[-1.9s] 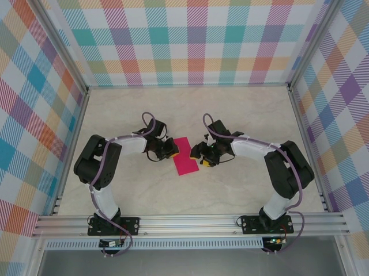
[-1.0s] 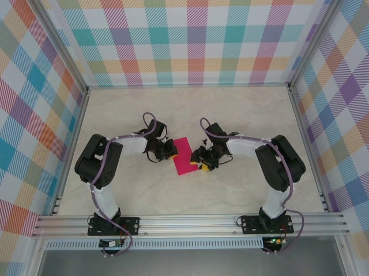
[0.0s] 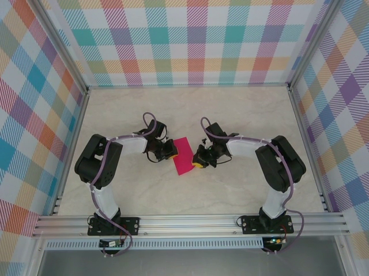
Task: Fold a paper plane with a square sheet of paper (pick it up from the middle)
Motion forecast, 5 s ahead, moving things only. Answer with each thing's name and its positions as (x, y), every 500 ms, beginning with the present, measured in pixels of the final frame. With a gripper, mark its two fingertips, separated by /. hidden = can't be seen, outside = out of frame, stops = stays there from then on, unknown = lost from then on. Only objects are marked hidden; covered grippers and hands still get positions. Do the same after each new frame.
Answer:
robot's left gripper: (176, 155)/(177, 154) (176, 154)/(176, 154) (175, 147)/(176, 147) (174, 150)/(174, 150) stops
robot's right gripper: (193, 164)/(194, 165) (191, 163)/(192, 163) (192, 163)/(192, 163) (190, 162)/(192, 164) (190, 162)/(192, 163) (186, 160)/(187, 161) (182, 161)/(182, 161) (181, 161)/(181, 161) stops

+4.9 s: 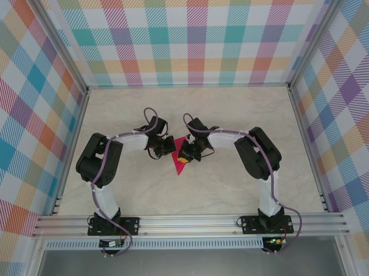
robot's left gripper: (174, 151)/(175, 150) (174, 151)/(175, 150) (174, 151)/(175, 150) (165, 145)/(165, 145) (161, 145)/(161, 145) (173, 154)/(173, 153) (176, 159)/(176, 159) (175, 160)/(175, 160) stops
robot's right gripper: (179, 159)/(180, 160) (179, 160)/(180, 160) (179, 160)/(180, 160) (176, 158)/(181, 161) (176, 158)/(180, 160) (179, 160)/(179, 161) (179, 160)/(179, 161) (179, 160)/(179, 160) (181, 161)/(181, 161) (185, 157)/(186, 158) (190, 149)/(190, 149)

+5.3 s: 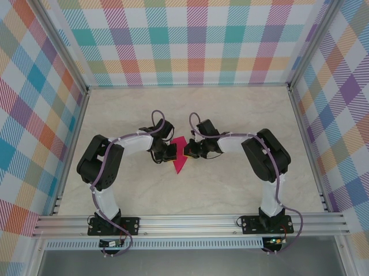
robot's right gripper: (184, 154)/(184, 154) (194, 149)/(194, 149) (181, 164)/(181, 164) (179, 168)/(179, 168) (179, 169)/(179, 170) (177, 171)/(177, 172) (177, 173)/(178, 173) (178, 174)/(178, 174) (181, 163)/(181, 163) stops

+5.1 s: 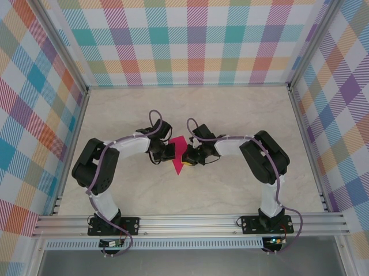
robot's left gripper: (173, 158)/(173, 158) (172, 168)/(172, 168) (176, 170)/(176, 170) (176, 171)/(176, 171) (175, 172)/(175, 172) (175, 172)/(175, 172) (175, 172)/(175, 172) (177, 168)/(177, 168) (177, 168)/(177, 168) (181, 159)/(181, 159) (181, 163)/(181, 163)
robot's right gripper: (182, 163)/(182, 163) (179, 164)/(179, 164) (179, 164)/(179, 164) (178, 165)/(178, 165) (181, 162)/(181, 162) (193, 143)/(194, 144) (179, 158)/(179, 158) (185, 150)/(185, 150) (182, 152)/(182, 153) stops

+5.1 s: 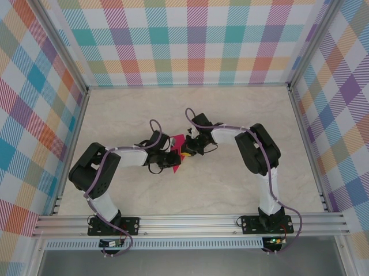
robot's left gripper: (180, 164)/(181, 164) (175, 174)/(176, 173) (173, 158)/(180, 156) (168, 147)/(179, 142) (172, 150)/(180, 146) (172, 151)/(175, 149) (174, 150)/(176, 149) (172, 155)/(173, 155) (171, 157)/(171, 157) stops
robot's right gripper: (181, 154)/(182, 154) (181, 154)/(181, 155) (181, 152)/(182, 153) (192, 140)/(201, 146) (192, 144)/(202, 151) (190, 147)/(196, 152) (188, 147)/(195, 152) (184, 146)/(191, 151) (182, 148)/(189, 153) (181, 149)/(187, 153) (178, 151)/(182, 154)

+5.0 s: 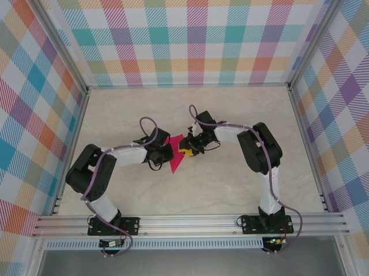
red sheet of paper: (175, 151) (176, 146) (193, 136) (192, 141) (192, 146) (192, 147) (192, 147) (192, 148) (192, 148) (194, 149) (204, 147)
robot's left gripper: (170, 157)/(170, 157) (162, 153)/(168, 151) (154, 140)/(173, 135) (159, 145)/(176, 142) (171, 153)/(183, 155) (180, 153)/(188, 158) (183, 153)/(186, 156) (183, 152)/(188, 156) (186, 153)/(187, 154) (188, 156)/(188, 157) (193, 149)/(193, 150)
robot's right gripper: (178, 151)/(182, 154) (183, 148)/(183, 148) (192, 134)/(193, 134) (197, 144)/(197, 144) (194, 147)/(195, 147) (193, 144)/(193, 145) (192, 144)/(192, 145) (191, 144)/(193, 146) (191, 142)/(196, 147) (192, 139)/(199, 145) (201, 133)/(208, 142)

